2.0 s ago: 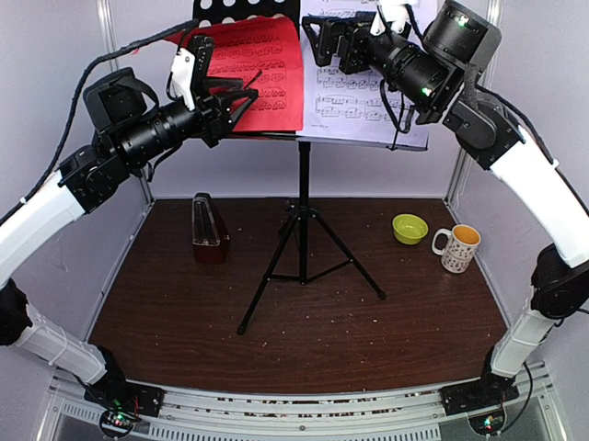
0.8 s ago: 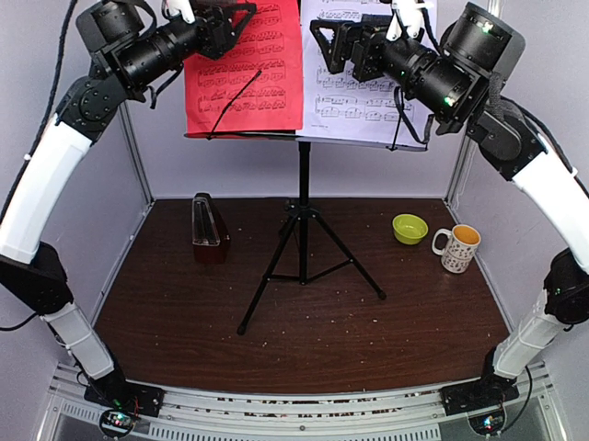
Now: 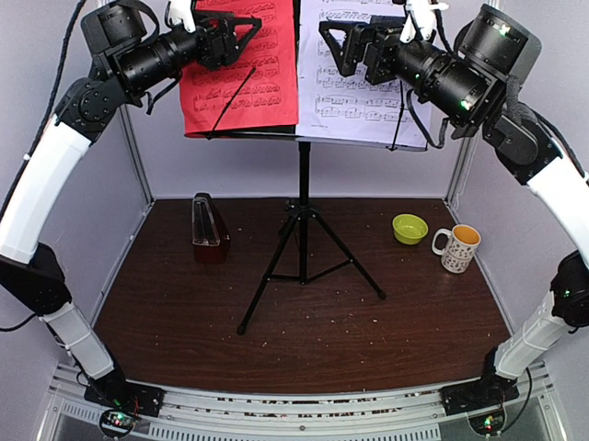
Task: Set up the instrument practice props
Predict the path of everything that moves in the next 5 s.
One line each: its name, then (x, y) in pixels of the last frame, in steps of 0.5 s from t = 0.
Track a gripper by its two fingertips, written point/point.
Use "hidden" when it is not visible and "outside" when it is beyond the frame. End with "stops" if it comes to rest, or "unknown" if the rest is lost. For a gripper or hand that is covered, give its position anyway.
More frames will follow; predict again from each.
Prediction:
robot's left gripper: (235, 18)/(261, 24) (239, 29)/(262, 36) (255, 49)/(276, 59) (262, 65)/(280, 80) (214, 38)/(238, 54) (170, 67)/(194, 71) (173, 57)/(190, 55) (188, 48)/(197, 45) (189, 39)/(194, 37) (193, 40)/(195, 39) (201, 41)/(202, 41)
robot's right gripper: (323, 25)/(371, 20) (329, 26)/(377, 21) (329, 26)/(377, 21) (329, 26)/(377, 21) (340, 33)/(388, 29) (373, 35)/(418, 36) (372, 44)/(416, 44) (381, 44)/(424, 44) (381, 44)/(424, 44) (380, 44)/(423, 45) (371, 49)/(415, 48)

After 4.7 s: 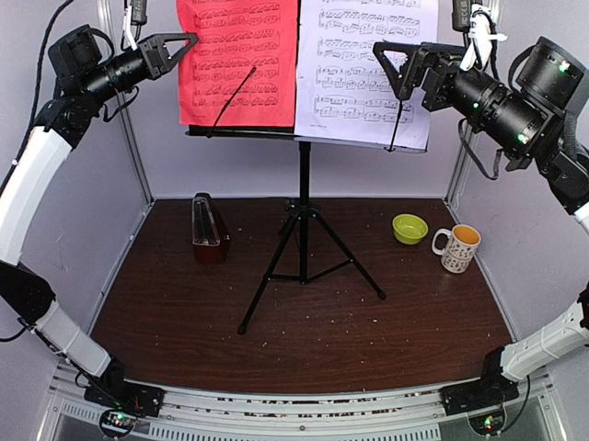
dark red metronome: (210, 231) (210, 231) (210, 231) (210, 231) (210, 231) (210, 231) (210, 240) (209, 258) (208, 276) (245, 329) (298, 315)
robot's left gripper: (196, 39)/(198, 39) (197, 44)/(204, 43) (156, 51)/(178, 47) (140, 128)/(167, 117) (158, 182)/(185, 173) (188, 202)/(216, 197) (195, 220)/(215, 218) (182, 226)/(201, 225) (182, 249)/(202, 253) (225, 300)/(240, 316) (290, 287)/(309, 302)
robot's right gripper: (377, 46)/(420, 46) (370, 50)/(414, 48) (370, 50)/(415, 49) (426, 70)/(465, 78) (446, 133)/(481, 144) (436, 157)/(470, 169) (435, 160)/(468, 173) (428, 168)/(461, 178) (404, 190)/(438, 194) (392, 209)/(425, 210) (397, 228)/(428, 229)

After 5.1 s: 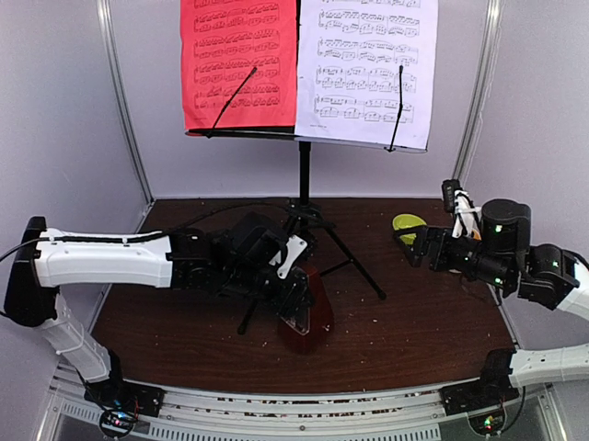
dark red metronome: (306, 313) (316, 313) (317, 319) (319, 321) (324, 326) (334, 331) (347, 333) (348, 333) (348, 334) (350, 335) (339, 337)
robot's left gripper: (292, 285)/(312, 300) (305, 286)/(326, 300) (305, 287)/(337, 310) (292, 284)/(308, 312) (302, 302)/(310, 329) (311, 337)/(316, 360) (327, 346)/(332, 360) (288, 347)/(298, 369) (278, 334)/(294, 359) (274, 329)/(290, 356) (279, 337)/(292, 376)
robot's right gripper: (396, 234)/(427, 234) (377, 261)/(408, 257) (372, 274)/(401, 268) (370, 292)/(390, 290) (366, 304)/(376, 303) (372, 308)/(377, 308) (373, 309)/(397, 304) (353, 296)/(386, 290) (331, 318)/(368, 303) (344, 317)/(367, 307) (342, 321)/(356, 305)

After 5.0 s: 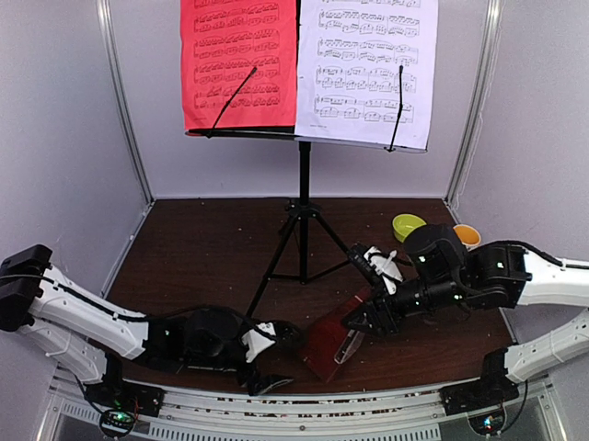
dark red metronome: (338, 337) (338, 337) (334, 334) (330, 336) (329, 336) (333, 327) (337, 315) (335, 311) (329, 311) stops
robot's left gripper: (280, 338)/(292, 378) (280, 339)/(290, 383) (285, 336)/(298, 379) (292, 335)/(306, 372) (297, 337)/(306, 360) (293, 326)/(306, 355) (255, 277)/(287, 307) (239, 280)/(274, 304) (236, 283)/(271, 307) (241, 282)/(274, 310) (274, 272)/(310, 293)
robot's right gripper: (343, 321)/(356, 306) (346, 323)/(352, 302) (341, 313)/(351, 297) (334, 315)/(346, 302) (335, 313)/(348, 301) (338, 305)/(353, 295) (338, 286)/(360, 281) (327, 287)/(353, 283) (302, 286)/(342, 284) (286, 291)/(324, 290) (333, 288)/(366, 293)

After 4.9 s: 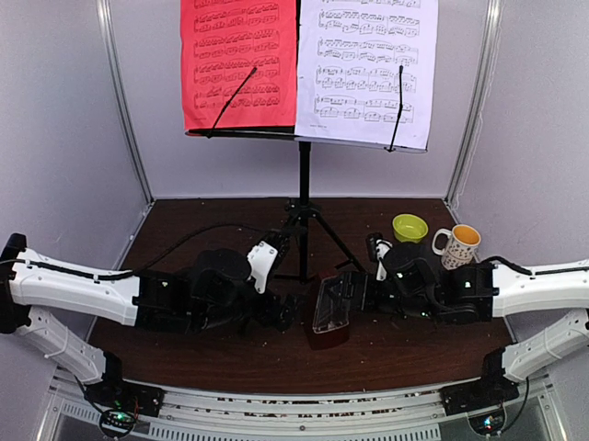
dark red metronome: (327, 311) (327, 310) (319, 309) (307, 309) (309, 309) (309, 310) (308, 310) (303, 286) (309, 277) (320, 271) (319, 270)
robot's left gripper: (273, 274)/(307, 297) (272, 271)/(309, 288) (271, 271)/(308, 287) (278, 272)/(315, 287) (300, 272)/(340, 287) (300, 284)/(327, 293) (310, 284)/(334, 305) (310, 256)/(331, 285) (317, 241)/(339, 272) stops
robot's right gripper: (327, 287)/(361, 292) (361, 312)/(377, 312) (346, 325)/(354, 325) (317, 344)/(324, 341) (345, 325)/(355, 322) (363, 320)/(378, 317) (359, 317)/(372, 310) (358, 321)/(369, 310) (345, 315)/(356, 304) (341, 299)/(350, 290) (341, 296)/(349, 289)

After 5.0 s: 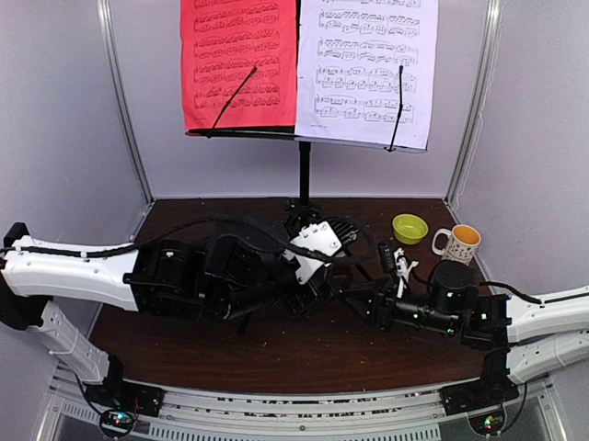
dark red metronome: (319, 270) (318, 268) (316, 266) (327, 263) (328, 260) (323, 262) (303, 277) (307, 289) (312, 300) (318, 311) (332, 324)
robot's left gripper: (321, 242)/(342, 276) (322, 240)/(343, 273) (321, 240)/(343, 273) (310, 240)/(333, 272) (307, 239)/(330, 270) (304, 237)/(327, 267) (284, 252)/(308, 275) (291, 265)/(318, 278) (296, 275)/(324, 282) (311, 287)/(336, 298) (335, 295)/(352, 316)
robot's right gripper: (341, 296)/(349, 289) (341, 296)/(348, 291) (343, 291)/(344, 291) (354, 280)/(355, 280) (355, 276)/(355, 276) (348, 276)/(349, 276) (348, 284)/(359, 281) (368, 282)/(391, 276) (381, 281)/(406, 274) (391, 281)/(416, 278) (372, 284)/(400, 283)

